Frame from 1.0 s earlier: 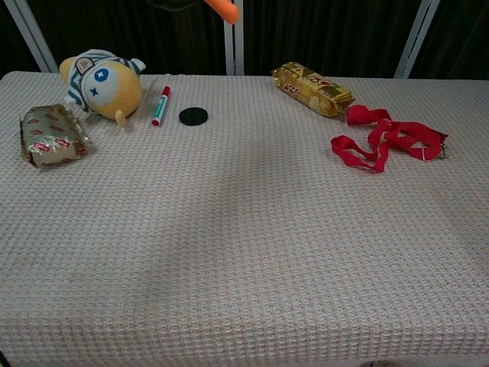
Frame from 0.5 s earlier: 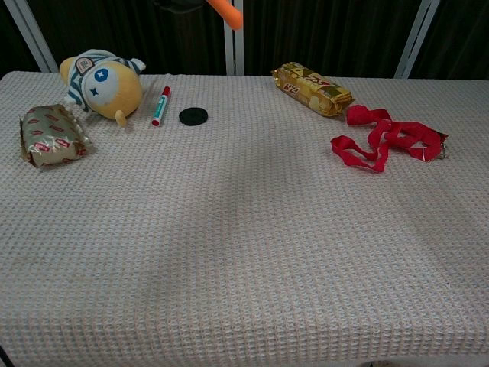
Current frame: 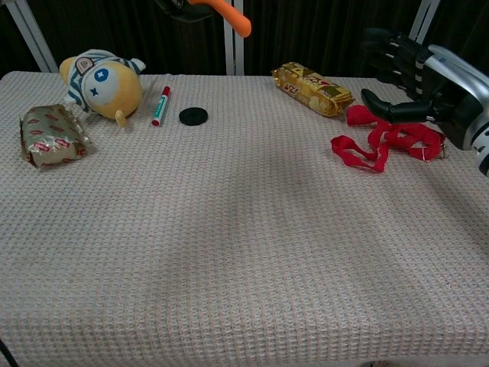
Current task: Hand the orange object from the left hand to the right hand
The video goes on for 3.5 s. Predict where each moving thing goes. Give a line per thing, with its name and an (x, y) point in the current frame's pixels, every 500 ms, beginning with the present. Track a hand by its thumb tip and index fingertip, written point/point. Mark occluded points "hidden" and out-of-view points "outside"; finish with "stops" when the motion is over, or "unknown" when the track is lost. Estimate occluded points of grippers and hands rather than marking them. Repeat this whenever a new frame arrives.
orange modeling clay: (224, 9) (222, 12) (219, 14) (219, 17) (217, 21) (216, 32) (219, 41) (233, 41)
left hand: (212, 10)/(204, 0) (215, 17)/(206, 0) (214, 20)/(208, 3) (214, 24)/(207, 6) (212, 29)/(206, 10) (210, 37)/(202, 21) (203, 44)/(194, 27) (181, 45)/(172, 30)
right hand: (364, 93)/(366, 34) (244, 47)/(249, 32) (236, 35)/(234, 38) (234, 36)/(229, 43) (233, 39)/(226, 47) (232, 49)/(225, 56) (243, 53)/(236, 57) (266, 50)/(258, 54)

